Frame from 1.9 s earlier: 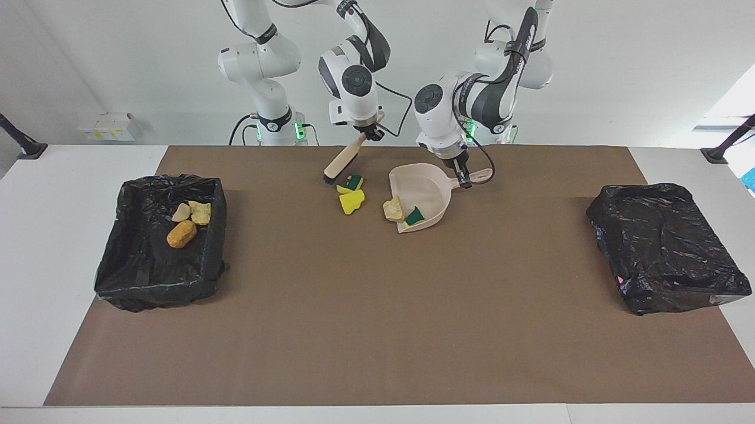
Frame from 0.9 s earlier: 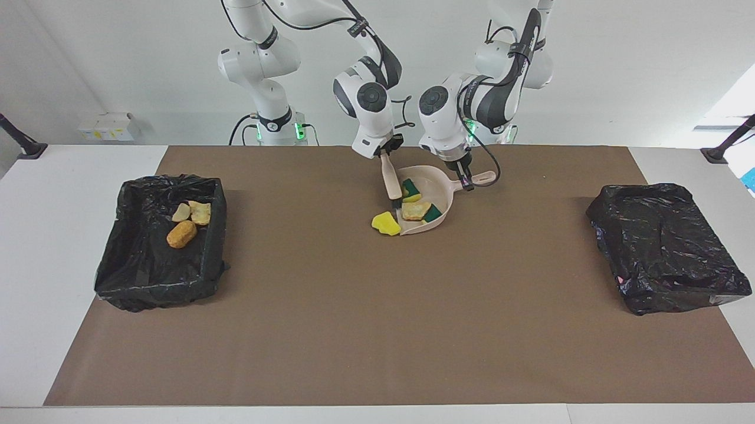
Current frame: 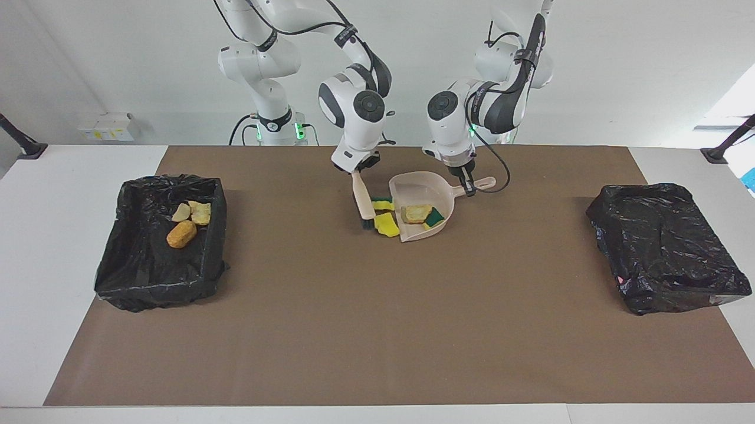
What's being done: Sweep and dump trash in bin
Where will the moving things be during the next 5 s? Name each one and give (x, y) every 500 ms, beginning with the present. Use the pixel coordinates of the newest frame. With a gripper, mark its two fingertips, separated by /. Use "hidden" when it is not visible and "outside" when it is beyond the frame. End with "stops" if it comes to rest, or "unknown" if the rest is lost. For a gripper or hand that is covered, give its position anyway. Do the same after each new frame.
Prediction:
beige hand brush: (362, 196) (365, 211) (393, 202) (394, 198) (382, 193) (382, 193) (393, 187) (411, 175) stops
pale pink dustpan: (425, 203) (425, 204) (425, 204) (427, 204) (437, 204) (461, 207) (555, 216) (676, 219) (705, 219) (711, 220) (719, 212)
yellow sponge piece: (387, 225) (392, 221) (412, 208) (419, 201) (423, 203) (446, 206) (539, 214) (654, 219) (671, 224) (648, 236) (645, 236)
notched green and yellow sponge piece: (382, 204) (382, 205) (408, 192) (416, 186) (423, 185) (444, 187) (532, 194) (644, 196) (669, 197) (651, 208) (636, 208)
green and yellow sponge wedge: (433, 219) (435, 218) (438, 216) (438, 217) (443, 221) (469, 224) (571, 232) (692, 235) (712, 239) (706, 247) (717, 240)
tan bread-like scrap: (415, 214) (419, 212) (428, 206) (435, 202) (443, 203) (468, 205) (562, 212) (679, 214) (698, 217) (672, 229) (669, 237)
robot's left gripper: (466, 187)/(470, 195) (467, 188)/(470, 195) (467, 188)/(470, 195) (471, 189)/(474, 197) (480, 190)/(484, 199) (528, 192)/(534, 201) (644, 189)/(655, 197) (750, 184)/outside outside outside outside
robot's right gripper: (351, 172)/(359, 171) (349, 190)/(357, 189) (389, 173)/(396, 171) (385, 170)/(393, 169) (382, 168)/(390, 169) (381, 170)/(388, 171) (398, 161)/(406, 161) (403, 156)/(410, 156) (394, 154)/(421, 153) (367, 171)/(399, 168) (307, 191)/(344, 185)

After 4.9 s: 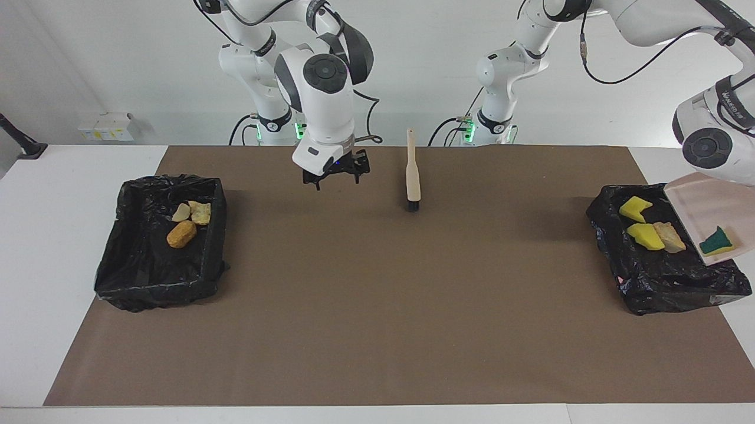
pale pink dustpan: (718, 214) (723, 205) (722, 205) (700, 212) (600, 227) (509, 251) (466, 269) (434, 280) (423, 281) stops
green and yellow sponge wedge: (716, 243) (719, 231) (695, 245) (675, 260) stops
robot's left gripper: outside outside outside outside (632, 179)/(644, 187) (517, 199)/(530, 202) (455, 219)/(467, 219) (418, 231)/(430, 231) (411, 234)/(423, 234) (401, 233)/(430, 233) (454, 213)/(491, 210)
robot's right gripper: (320, 188)/(355, 182) (250, 202)/(289, 195) (189, 199)/(233, 199) (159, 185)/(202, 188) (162, 158)/(205, 161) (172, 158)/(213, 160) stops

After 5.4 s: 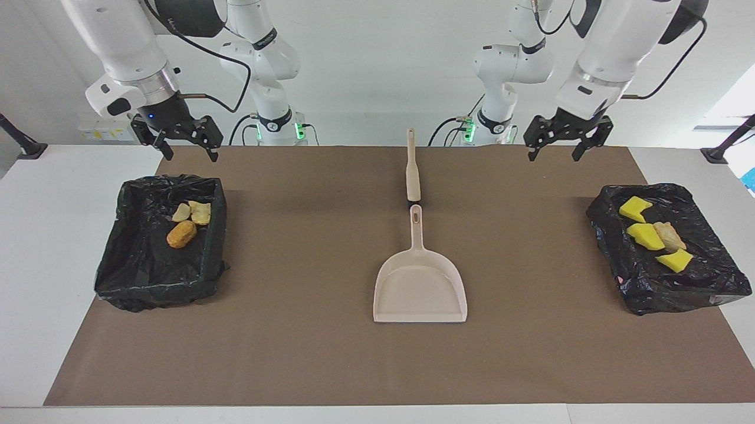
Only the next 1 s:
robot's left gripper: (536, 156)/(576, 156) (563, 131)/(605, 133) (571, 135)/(614, 139)

